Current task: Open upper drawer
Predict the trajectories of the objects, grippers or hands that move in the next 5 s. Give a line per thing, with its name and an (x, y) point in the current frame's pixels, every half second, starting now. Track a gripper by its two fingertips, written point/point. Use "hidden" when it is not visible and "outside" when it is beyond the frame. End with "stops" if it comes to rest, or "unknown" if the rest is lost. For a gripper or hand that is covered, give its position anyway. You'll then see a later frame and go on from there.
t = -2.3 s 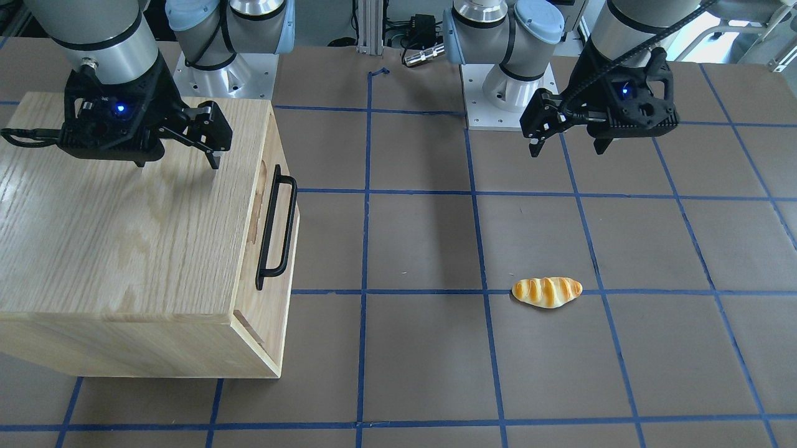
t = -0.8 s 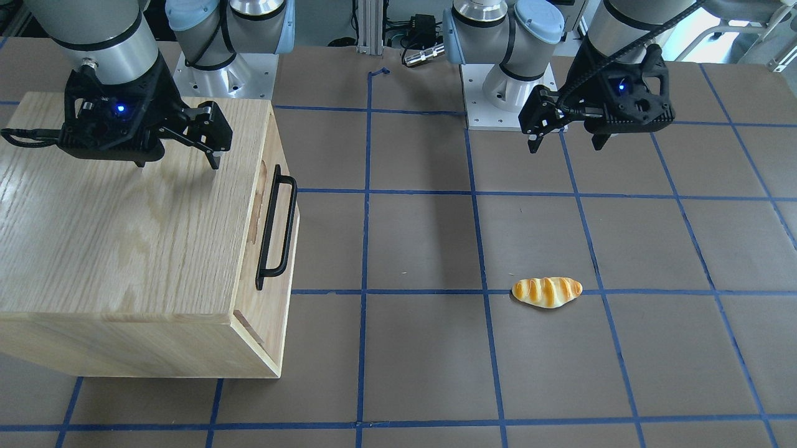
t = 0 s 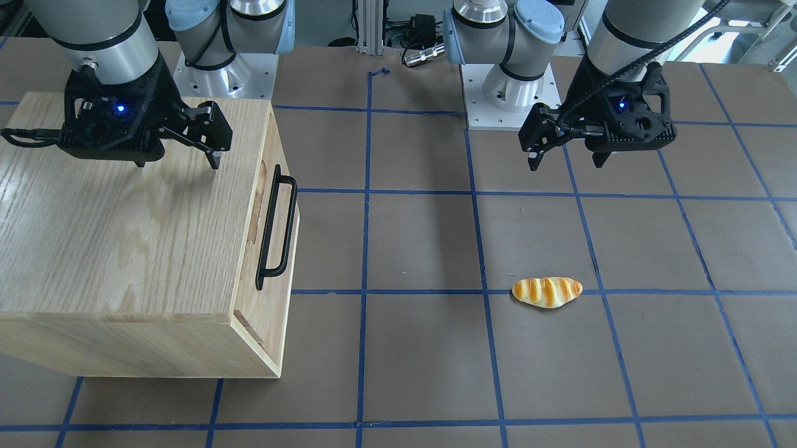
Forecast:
robot's left gripper: (593, 163)/(534, 167) (574, 173)/(516, 177) (504, 190)/(446, 189) (423, 201)/(365, 192) (377, 206)/(320, 195) (355, 213)/(297, 200) (347, 227)/(291, 214) (341, 238)/(284, 224) (335, 239)/(279, 225) (337, 244)/(282, 228) (342, 250)/(287, 235)

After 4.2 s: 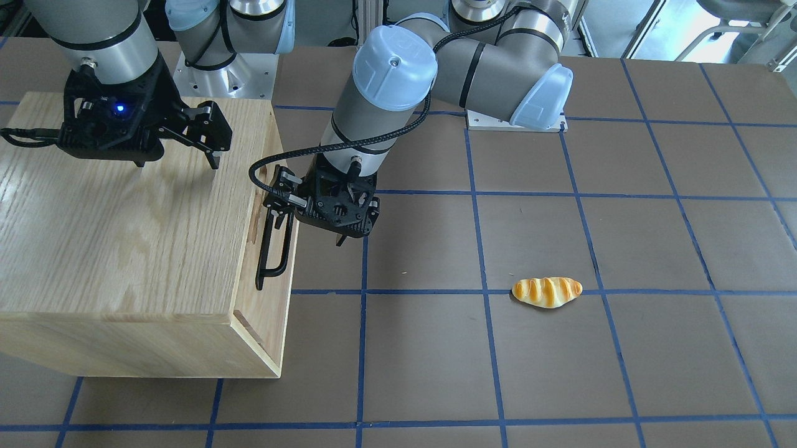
wooden upper drawer with black handle: (164, 228) (169, 228) (174, 228) (181, 228) (188, 228) (196, 228) (204, 228) (212, 228) (224, 228) (237, 229) (248, 229)
robot's left gripper: (336, 241)/(280, 226) (338, 247)/(283, 231) (348, 254)/(293, 239) (352, 257)/(296, 241) (359, 258)/(303, 243) (370, 256)/(314, 242) (376, 255)/(320, 242) (385, 255)/(330, 242) (396, 257)/(340, 244) (409, 259)/(353, 245) (426, 259)/(370, 245)

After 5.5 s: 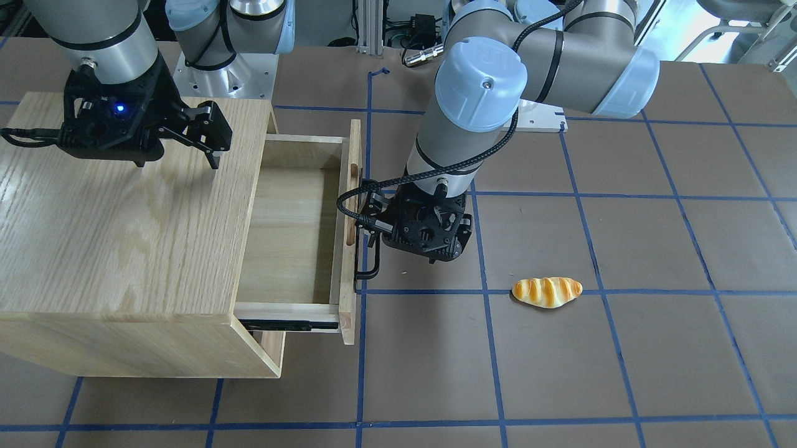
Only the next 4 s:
wooden upper drawer with black handle: (258, 229) (262, 229) (266, 229) (271, 229) (278, 229) (285, 229) stops
robot's left gripper: (430, 258)/(374, 244) (432, 258)/(376, 243) (439, 260)/(384, 246) (444, 262)/(389, 246) (451, 261)/(396, 246) (467, 247)/(410, 233) (505, 220)/(446, 210) (588, 186)/(528, 186) (610, 167)/(550, 171)

